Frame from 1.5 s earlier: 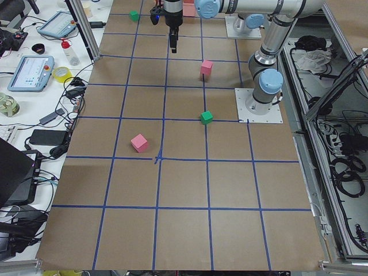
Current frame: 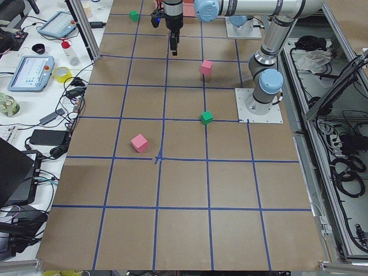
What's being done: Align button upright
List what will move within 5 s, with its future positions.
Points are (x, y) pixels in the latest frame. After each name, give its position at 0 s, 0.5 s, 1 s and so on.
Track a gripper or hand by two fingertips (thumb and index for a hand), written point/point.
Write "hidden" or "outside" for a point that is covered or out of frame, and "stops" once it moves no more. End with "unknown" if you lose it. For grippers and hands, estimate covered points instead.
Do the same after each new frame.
robot's left gripper: (175, 56)/(177, 44) (175, 56)/(177, 45) (175, 56)/(177, 45) (175, 56)/(177, 45) (175, 57)/(177, 45) (175, 57)/(177, 46) (174, 62)/(176, 50) (174, 64)/(176, 53) stops
robot's right gripper: outside (179, 0)/outside (180, 4)/outside (180, 5)/outside (178, 6)/outside (178, 8)/(178, 2) (178, 9)/(179, 3) (178, 8)/(178, 5) (176, 4)/(177, 1) outside (165, 2)/outside

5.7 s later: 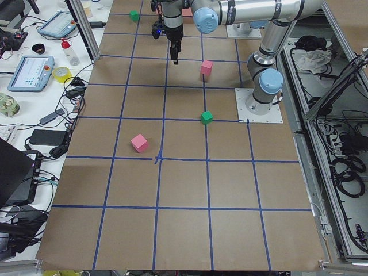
robot's right gripper: (168, 37)/(168, 33) (169, 56)/(169, 52) (170, 61)/(170, 57) (171, 62)/(171, 58) (171, 62)/(172, 57) (169, 56)/(170, 48) (171, 24)/(172, 16) outside stops

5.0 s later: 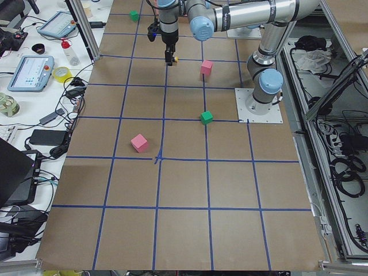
robot's left gripper: (171, 66)/(174, 53) (166, 63)/(169, 51) (170, 60)/(171, 49) (178, 59)/(179, 48) (179, 61)/(180, 51) (176, 64)/(177, 54) (175, 66)/(176, 56) (173, 62)/(174, 58) (171, 58)/(170, 53) (174, 53)/(170, 50) (176, 48)/(171, 46)

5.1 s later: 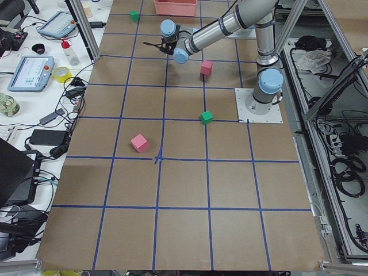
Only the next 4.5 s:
person's hand: outside outside outside outside (289, 111)/(287, 117) outside outside outside outside (319, 54)/(317, 58)
robot's left gripper: (176, 47)/(171, 45) (178, 50)/(173, 48) (179, 51)/(174, 49) (180, 52)/(175, 50) (182, 52)/(170, 49) (175, 50)/(162, 45) (165, 58)/(155, 47) (164, 62)/(160, 51) (162, 52)/(159, 39) (167, 55)/(164, 43)

